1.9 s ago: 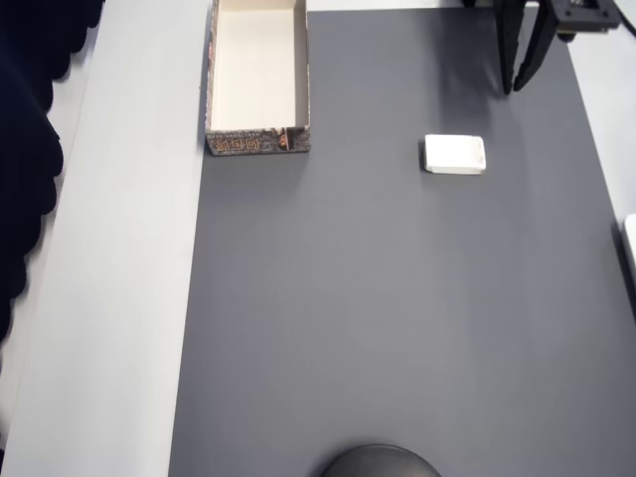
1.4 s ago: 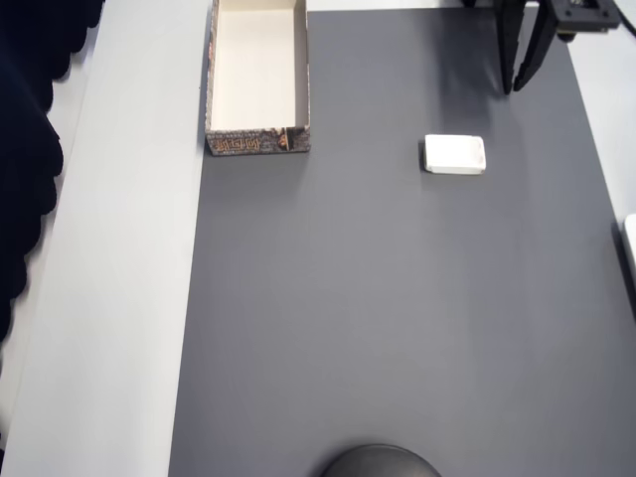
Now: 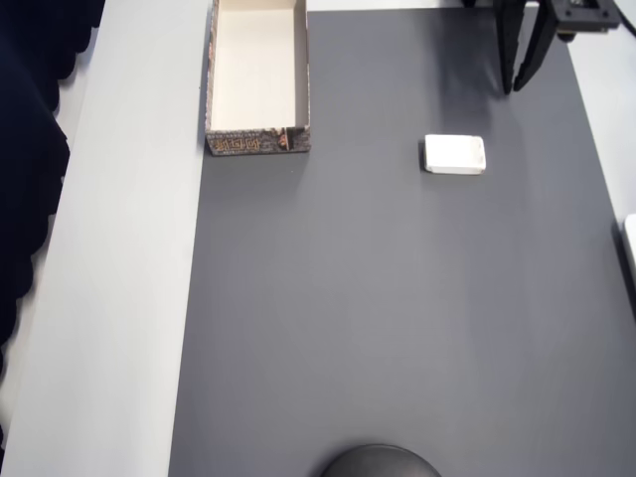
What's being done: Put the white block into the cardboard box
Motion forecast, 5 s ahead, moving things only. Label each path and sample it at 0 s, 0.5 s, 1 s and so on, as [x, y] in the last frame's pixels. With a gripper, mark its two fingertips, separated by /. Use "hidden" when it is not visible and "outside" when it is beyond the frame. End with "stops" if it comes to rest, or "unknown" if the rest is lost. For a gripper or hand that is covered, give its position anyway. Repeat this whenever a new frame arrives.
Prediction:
black robot gripper: [507, 93]/[516, 90] [503, 84]/[512, 82] [499, 75]/[508, 73] [485, 79]/[494, 78] [470, 111]/[479, 110] [465, 134]/[474, 132] [467, 139]/[474, 134] [471, 141]/[474, 134] [471, 142]/[467, 113] [468, 146]/[462, 90] [465, 160]/[458, 98]

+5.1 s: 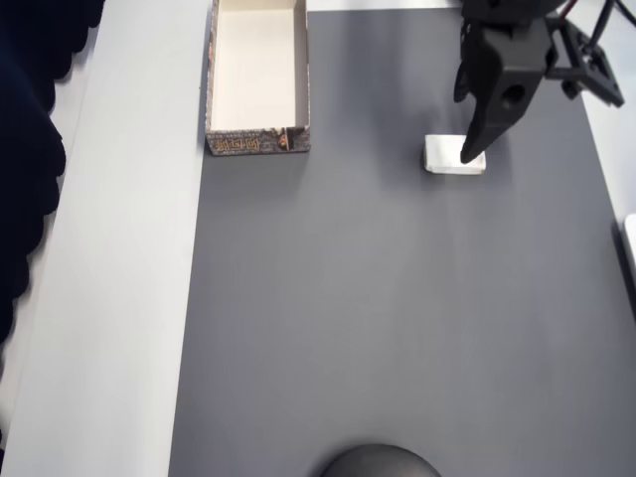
white block: [455, 154] [455, 154] [455, 154] [455, 154] [455, 154] [455, 154] [456, 157] [458, 163] [460, 157] [452, 122] [419, 99]
black robot gripper: [464, 163]/[457, 101] [459, 170]/[453, 107] [454, 177]/[448, 113] [448, 184]/[443, 120] [447, 188]/[442, 128] [450, 188]/[445, 133] [451, 187]/[448, 138] [451, 185]/[450, 143] [450, 173]/[454, 135] [437, 127]/[456, 100] [400, 95]/[429, 79]

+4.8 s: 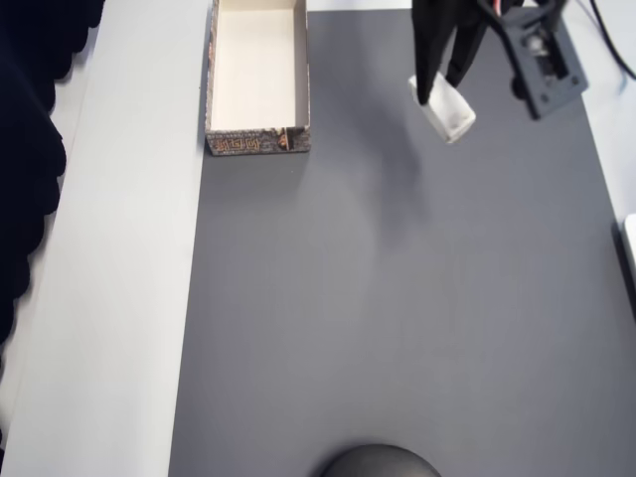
white block: [442, 107] [384, 85] [326, 64] [267, 42] [263, 55] [259, 67] [256, 74] [254, 76] stops
black robot gripper: [422, 103]/[451, 85] [366, 82]/[395, 70] [309, 61]/[338, 54] [252, 40]/[281, 39] [248, 51]/[278, 51] [243, 63]/[275, 64] [244, 56]/[276, 57] [249, 36]/[281, 38] [253, 17]/[285, 19] [368, 29]/[391, 29] [482, 41]/[498, 40]

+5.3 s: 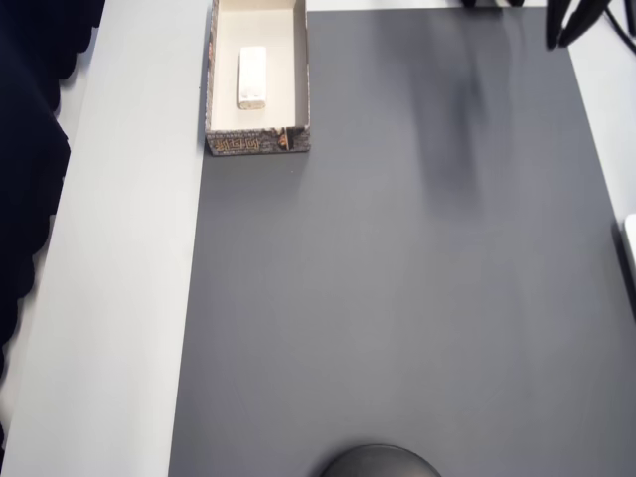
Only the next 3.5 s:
black robot gripper: [551, 49]/[561, 46] [531, 60]/[542, 57] [515, 74]/[525, 71] [512, 94]/[521, 91] [508, 95]/[517, 92] [506, 92]/[515, 89] [512, 93]/[521, 89] [516, 93]/[525, 89]

